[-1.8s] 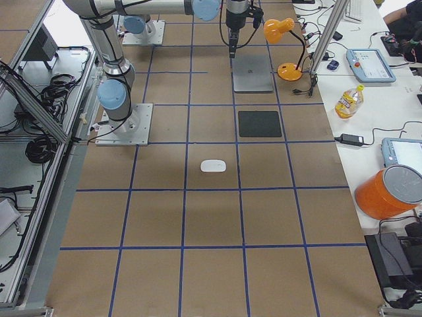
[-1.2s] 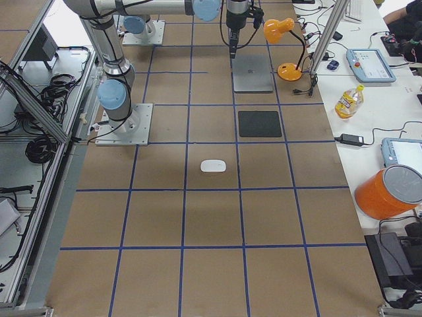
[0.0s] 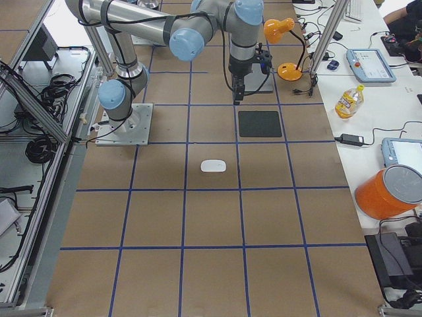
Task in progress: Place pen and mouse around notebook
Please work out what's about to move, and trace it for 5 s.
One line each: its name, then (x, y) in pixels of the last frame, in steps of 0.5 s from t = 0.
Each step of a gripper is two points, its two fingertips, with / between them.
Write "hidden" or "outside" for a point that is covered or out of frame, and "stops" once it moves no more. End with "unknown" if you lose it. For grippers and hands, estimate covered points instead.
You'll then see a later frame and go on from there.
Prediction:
white computer mouse: (213, 166) (213, 166) (213, 166) (213, 166) (213, 166) (213, 166) (213, 166) (218, 160) (231, 148) (247, 135) (263, 122)
pink pen: hidden hidden (213, 7) (213, 7) (213, 7) (213, 6) (214, 2) hidden (214, 15) (215, 37) (215, 59)
right gripper: (237, 105)/(237, 98) (232, 125)/(232, 117) (228, 144)/(228, 137) (222, 163)/(222, 154) (216, 173)/(216, 164) (212, 176)/(212, 166) (212, 176)/(212, 166) (217, 168)/(217, 159) (230, 155)/(230, 146) (246, 141)/(246, 133) (263, 128)/(263, 120)
left gripper: outside outside (214, 9)/(214, 5) (214, 9)/(214, 6) (214, 9)/(214, 6) (214, 7)/(214, 4) (214, 3)/(214, 1) outside (214, 16)/(216, 14) (214, 37)/(217, 36) (213, 57)/(217, 57)

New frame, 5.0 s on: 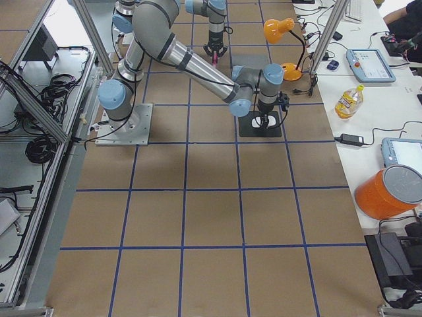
pink pen: (215, 60) hidden hidden hidden (211, 72) stops
right gripper: (264, 127)/(264, 120) (263, 127)/(263, 119) (261, 126)/(261, 118) (259, 121)/(259, 113) (257, 115)/(257, 108) (245, 89)/(245, 83) (237, 68)/(237, 62) (235, 58)/(235, 52) (234, 52)/(234, 46) stops
left gripper: (213, 58)/(217, 58) (211, 64)/(215, 64) (209, 70)/(214, 70) (211, 57)/(220, 58) (213, 40)/(227, 43) outside outside outside outside outside outside

